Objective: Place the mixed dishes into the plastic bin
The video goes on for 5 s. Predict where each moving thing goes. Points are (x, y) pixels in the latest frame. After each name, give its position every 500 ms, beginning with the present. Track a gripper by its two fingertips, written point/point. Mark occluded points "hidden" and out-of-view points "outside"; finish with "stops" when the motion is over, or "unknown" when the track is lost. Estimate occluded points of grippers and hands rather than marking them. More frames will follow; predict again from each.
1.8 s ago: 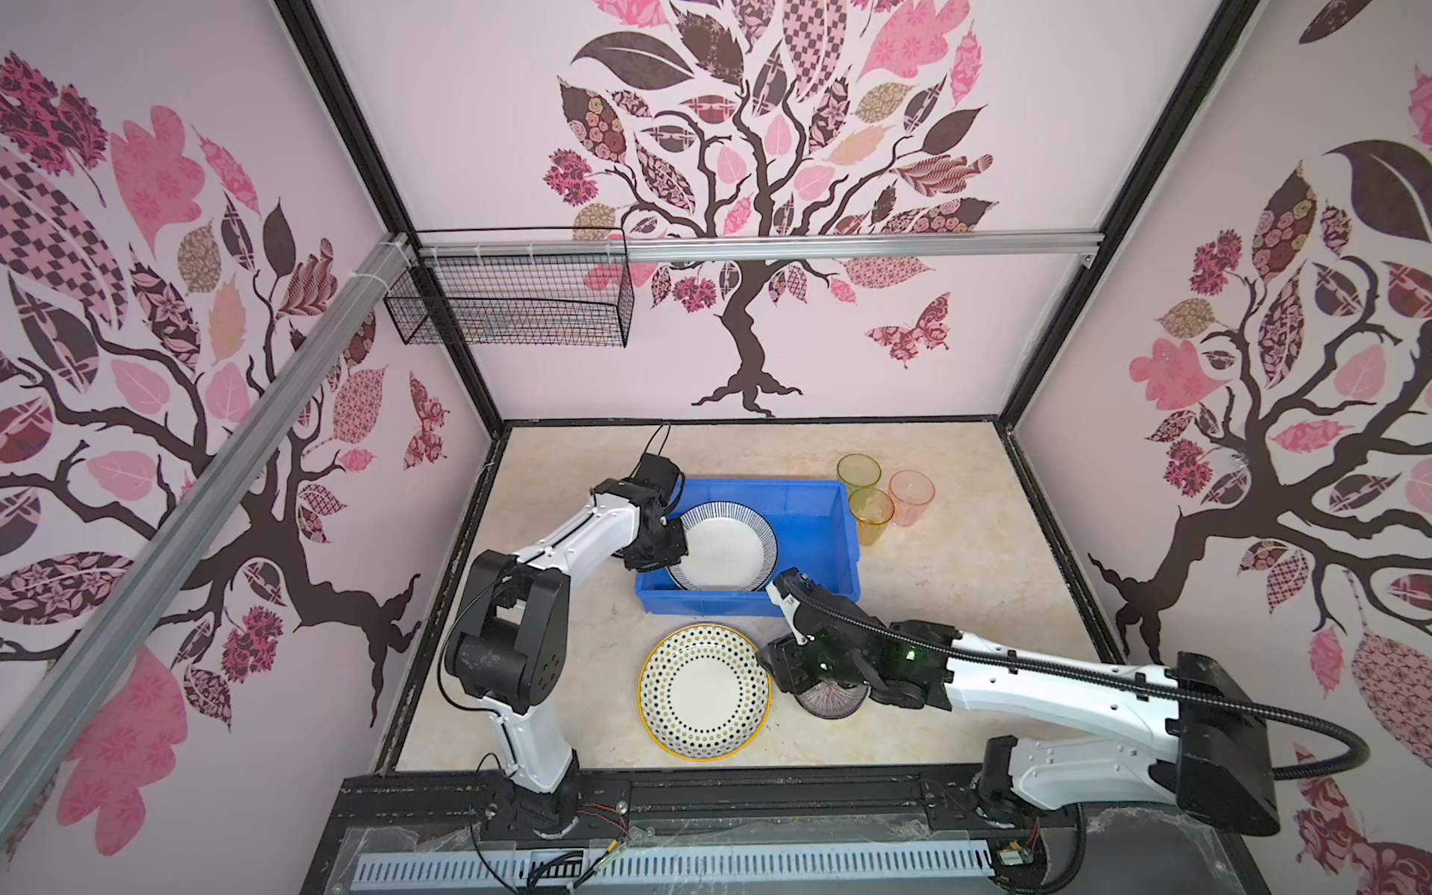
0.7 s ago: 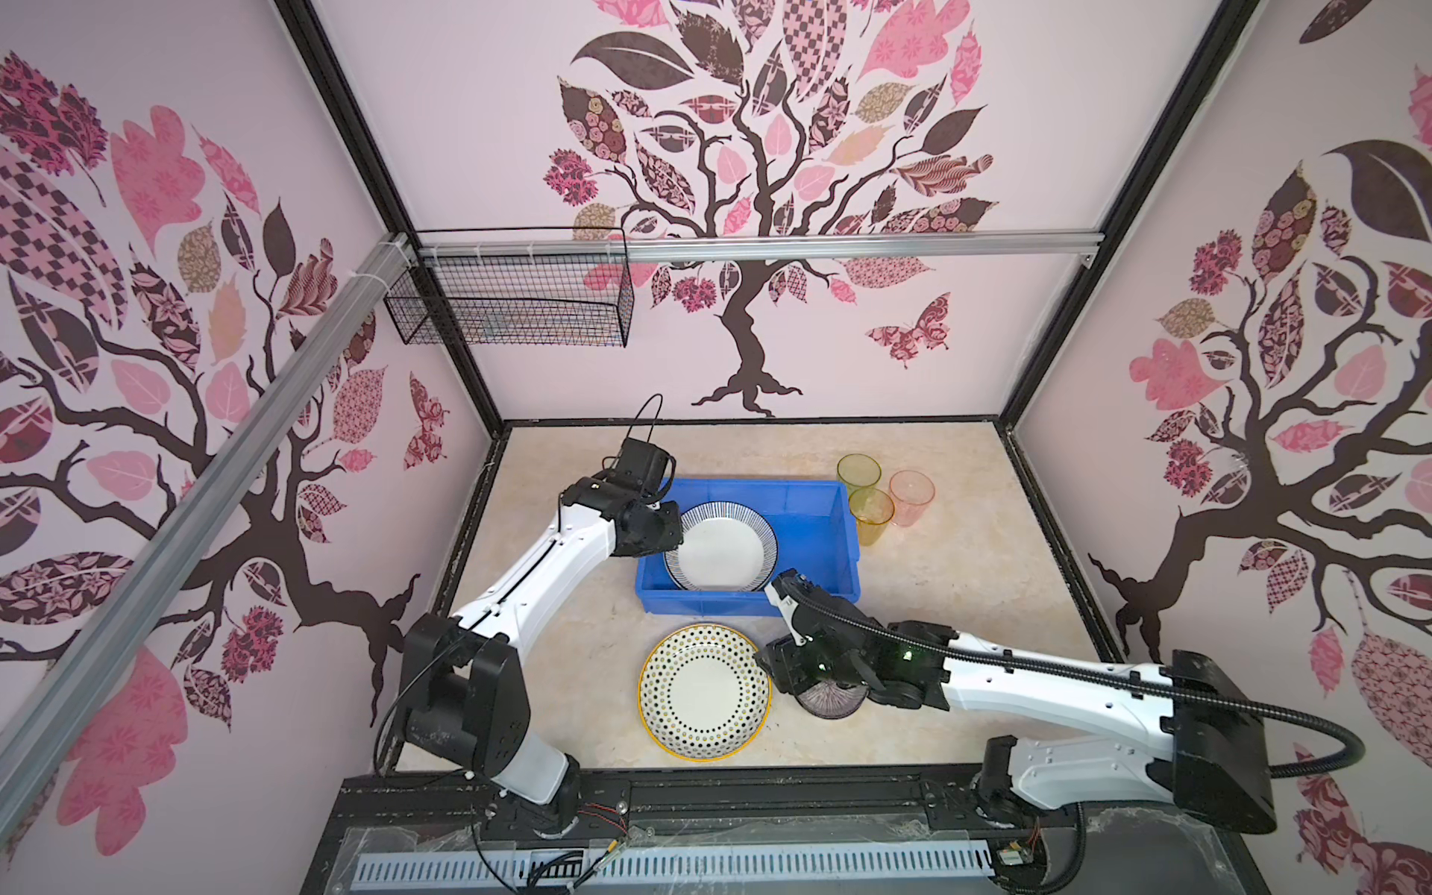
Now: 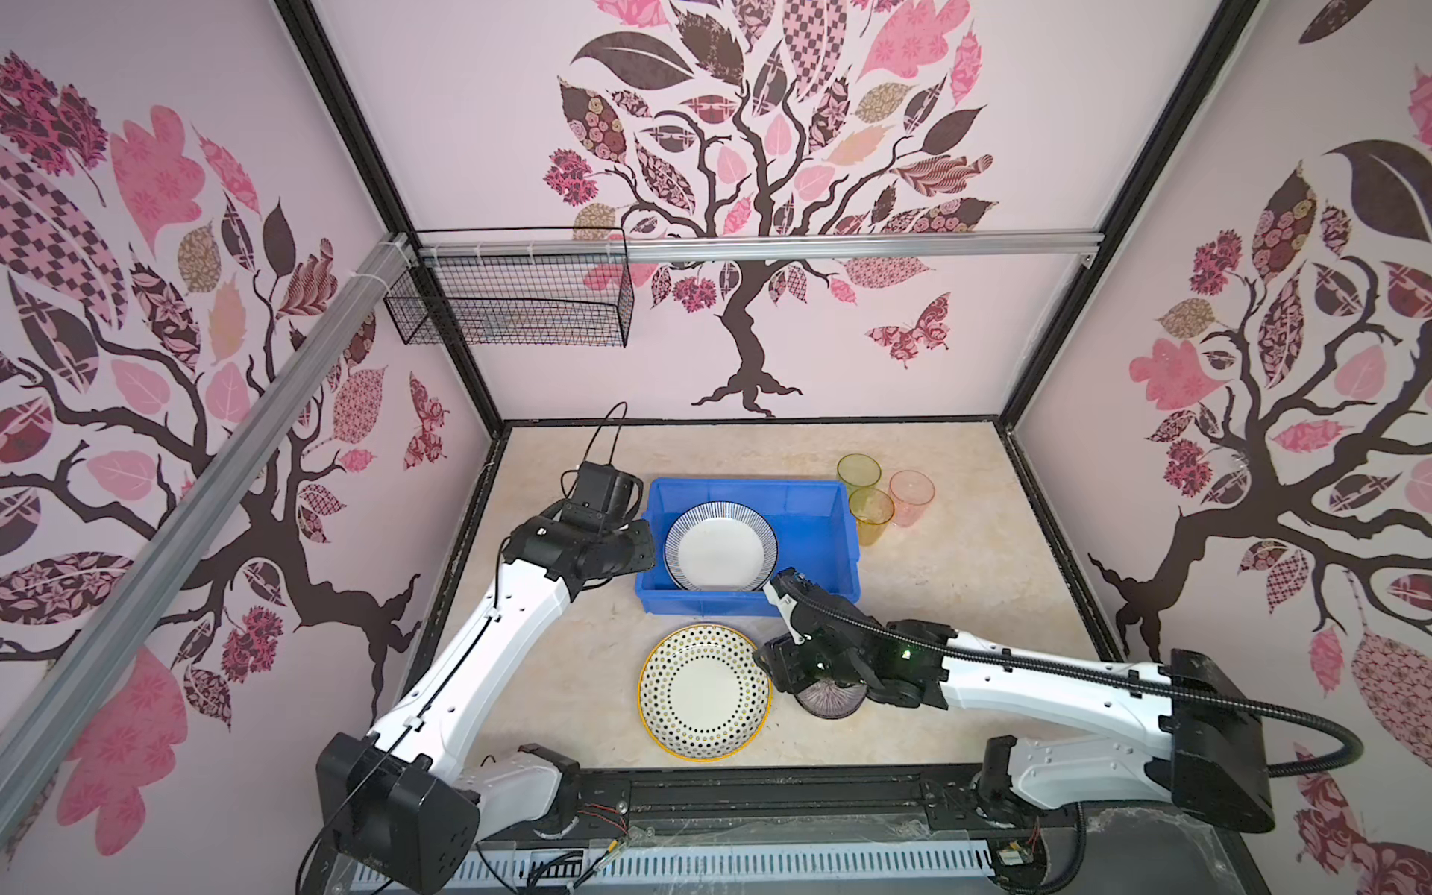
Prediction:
left gripper: (653, 555)/(642, 566) (642, 592)/(630, 604) (645, 625)/(634, 638) (649, 651)/(637, 664) (649, 670)/(636, 681) (653, 683)/(639, 696) stops

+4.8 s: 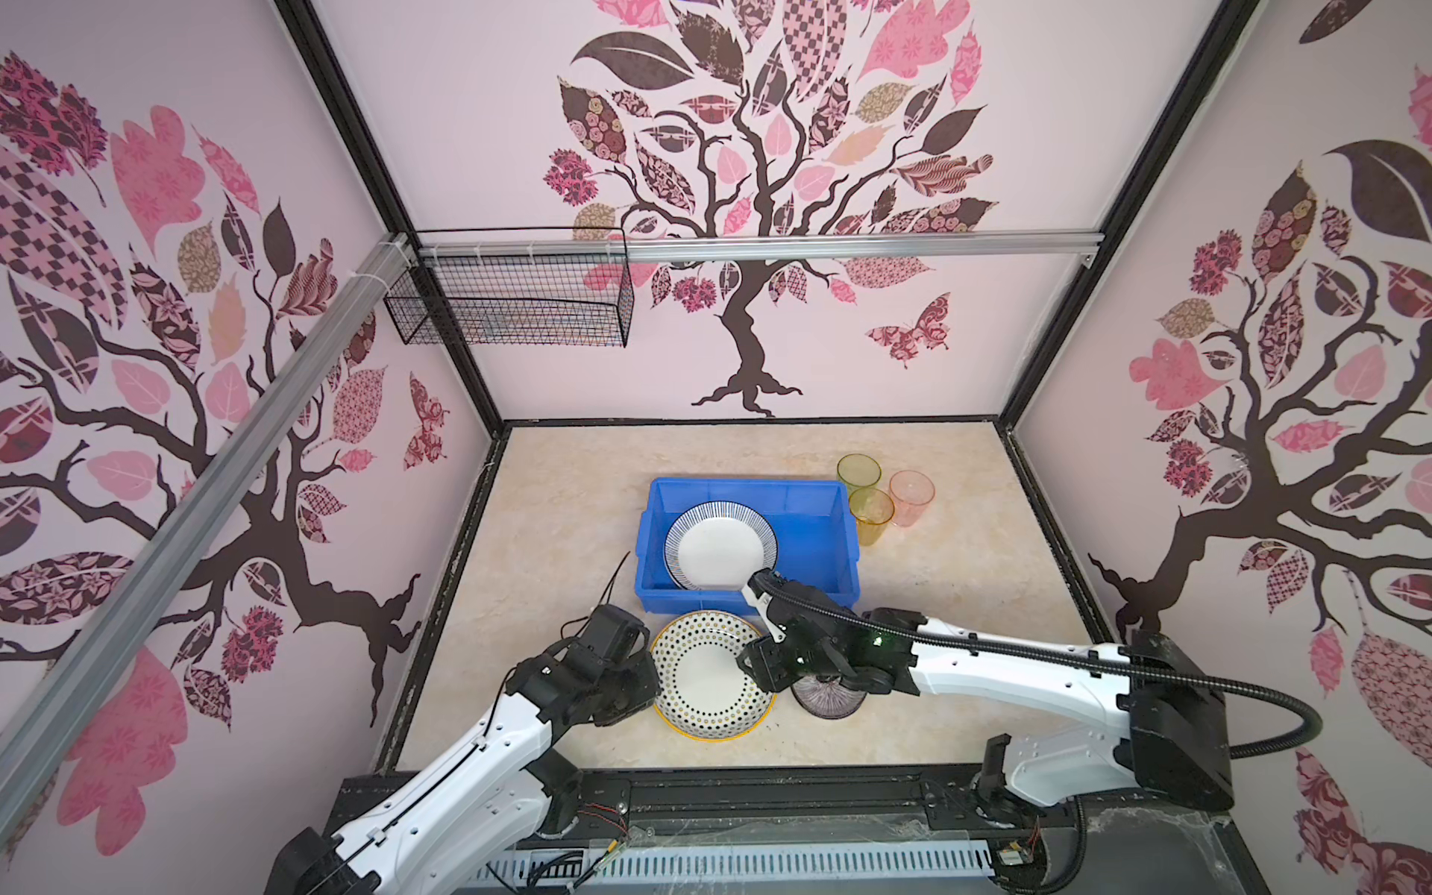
dotted plate with yellow rim: (712, 676) (700, 682) (688, 686) (690, 676) (698, 649) (710, 614) (719, 574) (723, 532) stops
left gripper: (658, 689)/(647, 700) (646, 695)/(636, 705) (635, 700)/(626, 709) (632, 688)/(623, 699) (638, 660)/(629, 671) (652, 621)/(643, 632) (665, 578)/(657, 588) (674, 533)/(666, 542) (674, 516)/(665, 525) stops
right gripper: (738, 658)/(756, 678) (753, 639)/(769, 662) (768, 620)/(783, 647) (785, 604)/(799, 634) (800, 593)/(813, 624) (806, 591)/(819, 622) (813, 587)/(826, 619) (820, 581)/(832, 614) (825, 581)/(837, 613) (829, 590)/(840, 621) (830, 596)/(841, 628)

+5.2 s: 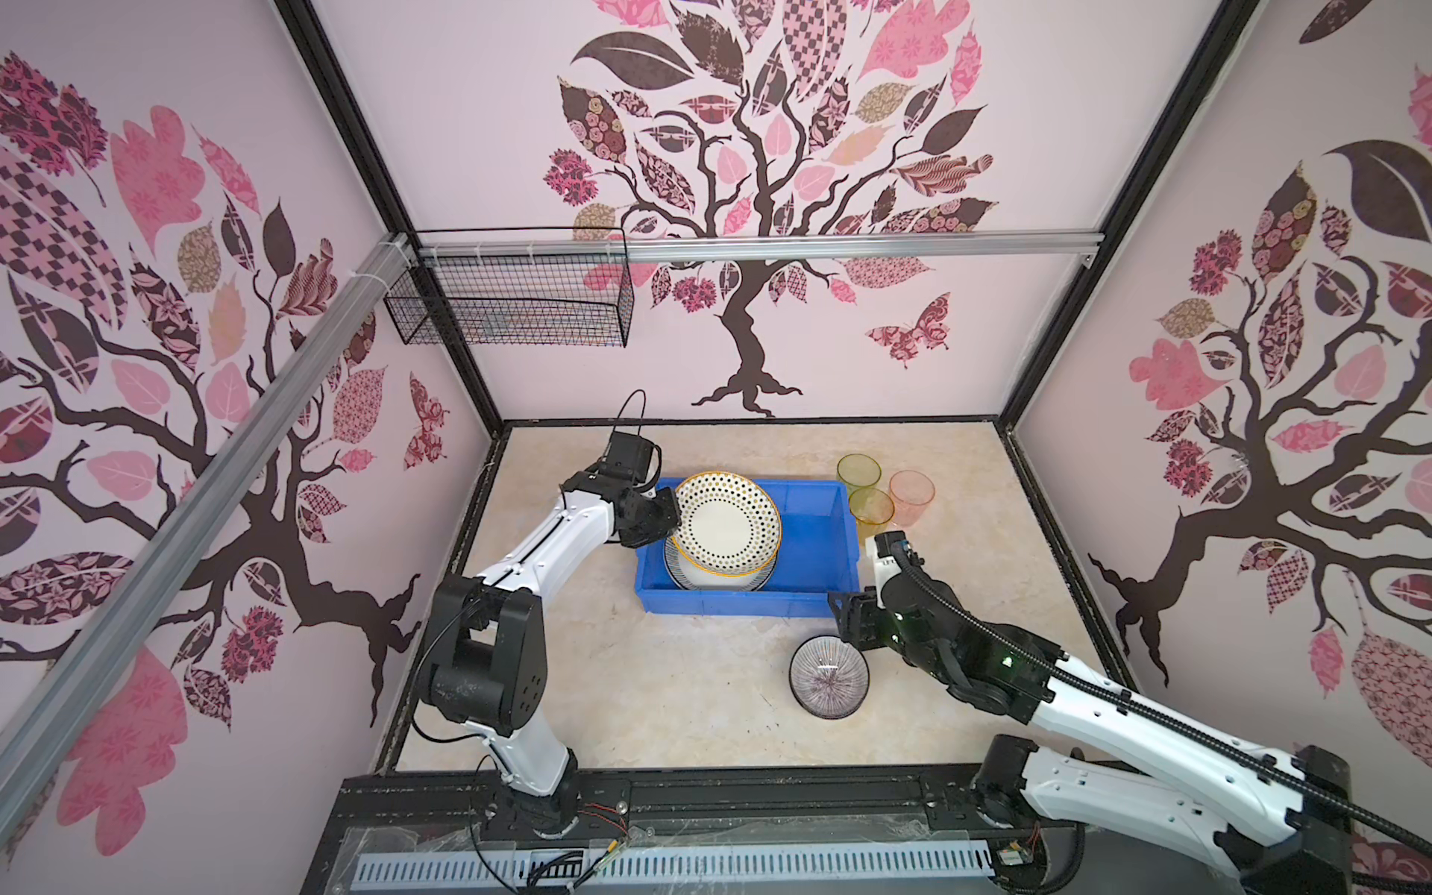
left gripper: (680, 519)/(671, 528) (678, 530)/(669, 539) (678, 532)/(669, 541) (678, 533)/(669, 542) (677, 537)/(668, 546) (676, 542)/(666, 552) (675, 544)/(664, 555) (669, 548)/(658, 559) (659, 558)/(648, 569) (652, 567)/(640, 579) (648, 575)/(637, 586)
right gripper: (830, 597)/(841, 629) (828, 604)/(841, 635) (826, 612)/(841, 642) (826, 618)/(841, 648) (827, 622)/(842, 651) (830, 626)/(844, 655) (836, 631)/(848, 660) (842, 638)/(853, 665) (844, 643)/(856, 670) stops

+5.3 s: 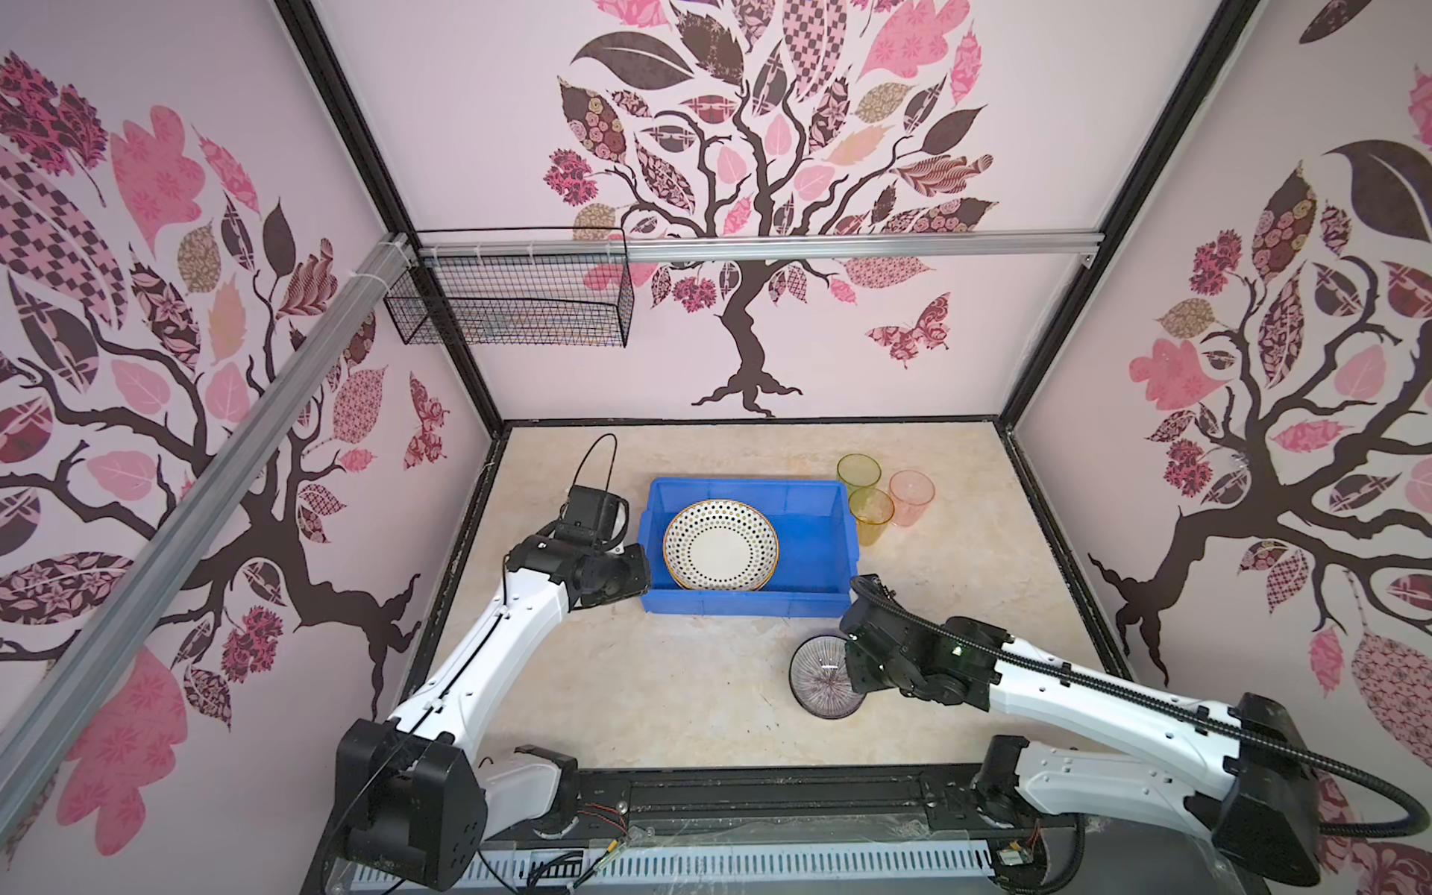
left gripper: (647, 577)/(635, 588) (647, 579)/(635, 590) (647, 580)/(635, 591) (647, 580)/(635, 591) (647, 580)/(635, 591) (647, 580)/(636, 591) (648, 582)/(637, 593) (649, 584)/(638, 595) (653, 587)/(641, 598) (656, 590)/(645, 601) (690, 618)/(678, 629)

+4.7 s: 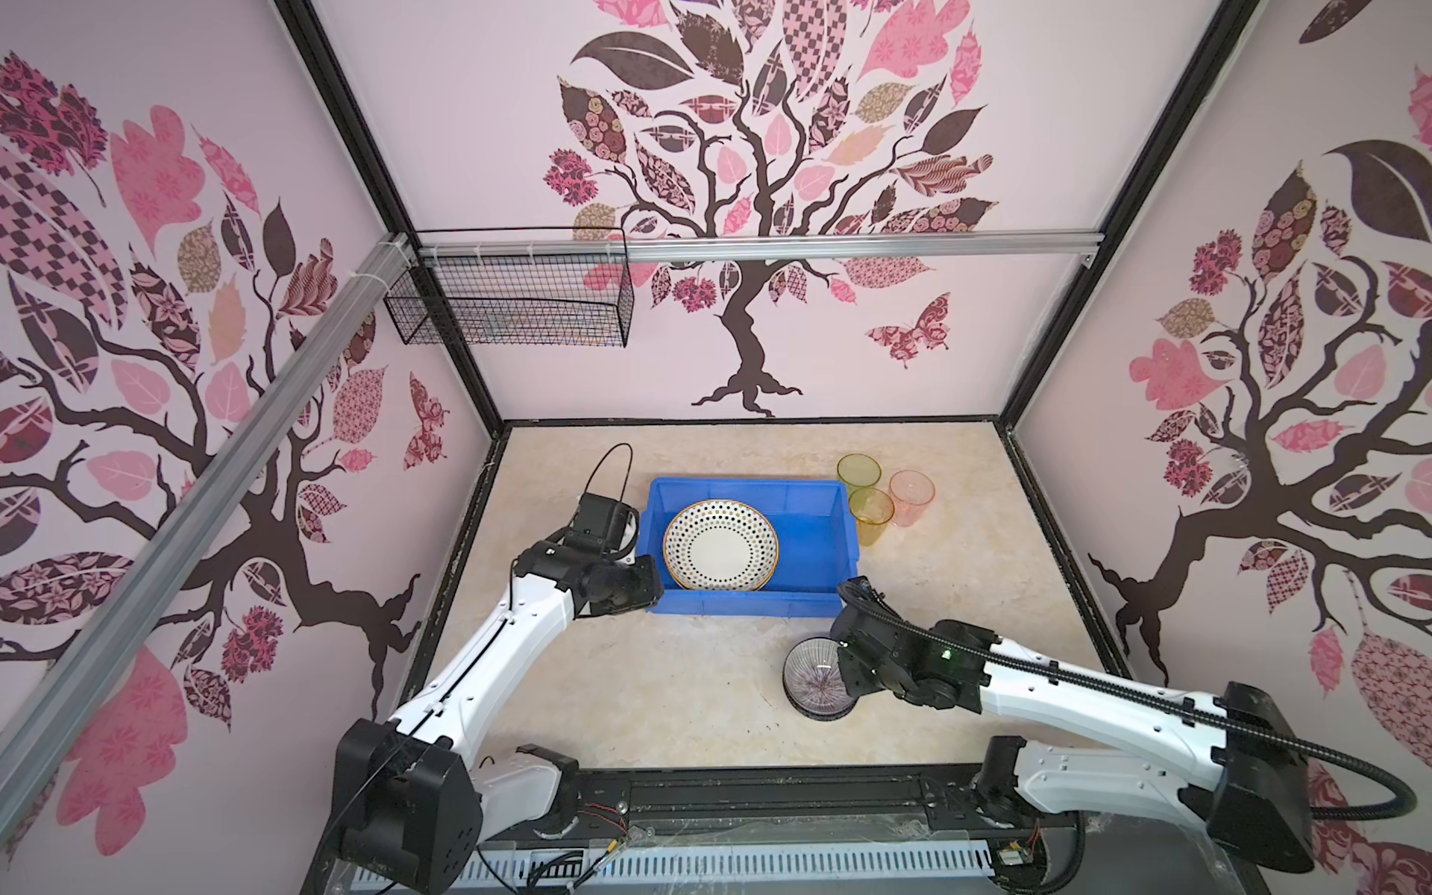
purple striped bowl: (821, 673) (819, 673) (819, 676) (819, 676) (819, 676) (819, 676) (819, 676) (821, 673) (821, 670) (818, 646) (787, 616)
left gripper: (658, 591)/(647, 602) (712, 635)/(698, 647) (759, 658)/(745, 669) (790, 662)/(777, 673) (802, 664)/(789, 675) (805, 667)/(792, 678) (805, 665)/(792, 676) (801, 662)/(792, 671) (801, 659)/(792, 668) (794, 642)/(785, 651) (765, 618)/(756, 627)

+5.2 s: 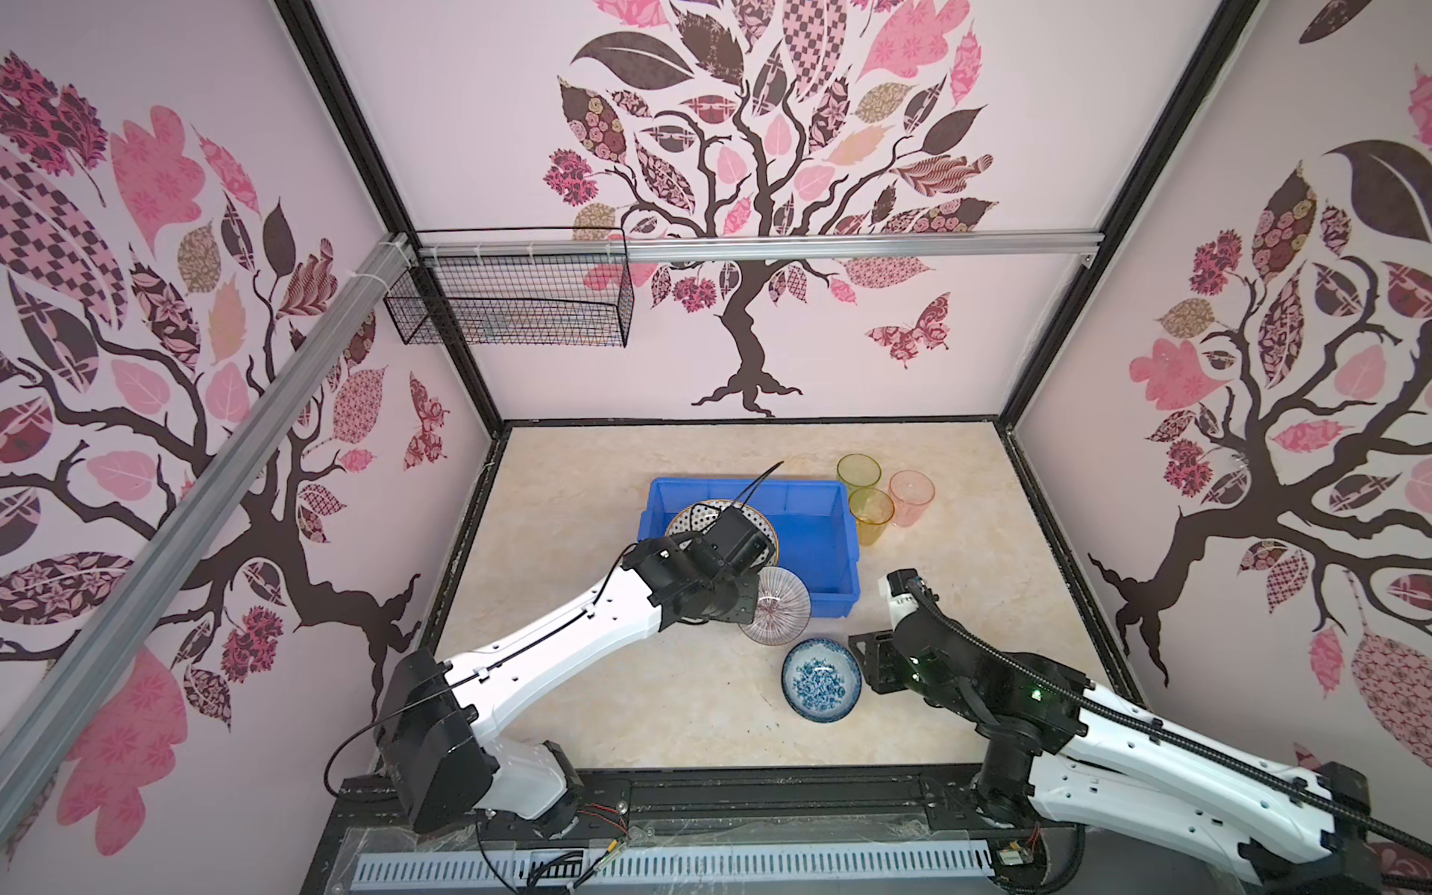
purple striped bowl: (772, 604) (725, 564) (722, 547) (723, 538) stops
left gripper: (752, 609)/(743, 618) (707, 571)/(698, 580) (706, 551)/(697, 560) (707, 539)/(698, 548) (709, 536)/(700, 545) (709, 534)/(699, 543) (709, 531)/(697, 541) (709, 527)/(695, 540) (705, 519)/(691, 533) (695, 521)/(682, 534) (685, 530)/(671, 544)

